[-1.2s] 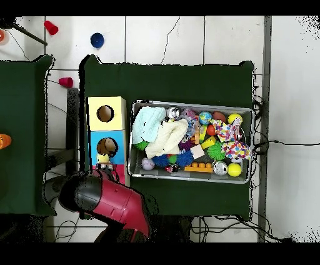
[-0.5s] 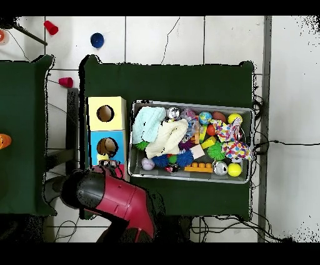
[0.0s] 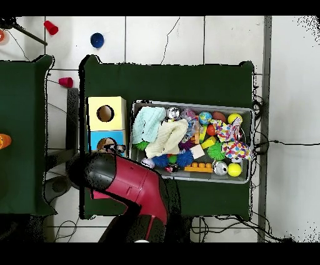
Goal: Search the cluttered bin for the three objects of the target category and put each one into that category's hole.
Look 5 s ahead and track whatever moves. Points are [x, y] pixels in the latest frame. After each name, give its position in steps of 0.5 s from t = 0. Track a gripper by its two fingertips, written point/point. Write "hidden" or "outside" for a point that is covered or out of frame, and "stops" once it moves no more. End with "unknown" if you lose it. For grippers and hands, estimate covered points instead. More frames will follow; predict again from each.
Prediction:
robot gripper: [106, 150]/[122, 150] [106, 136]/[122, 136] [100, 125]/[116, 125] [91, 126]/[107, 126] [89, 128]/[105, 128] [92, 129]/[108, 129] [92, 132]/[108, 132] [88, 140]/[104, 140] [85, 143]/[101, 143] [85, 145]/[101, 145] [88, 149]/[103, 149]

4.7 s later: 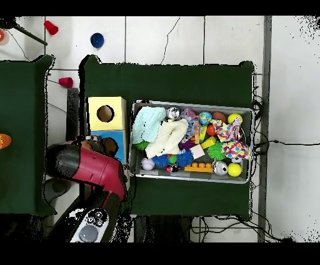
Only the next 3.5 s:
yellow plush duck: hidden [105, 163] [106, 164] [109, 165] stops
robot gripper: [86, 146]/[102, 146] [89, 151]/[104, 151] [91, 154]/[107, 154] [94, 157]/[109, 157] [94, 159]/[110, 159] [92, 160]/[108, 160] [86, 163]/[102, 163] [83, 165]/[99, 165]

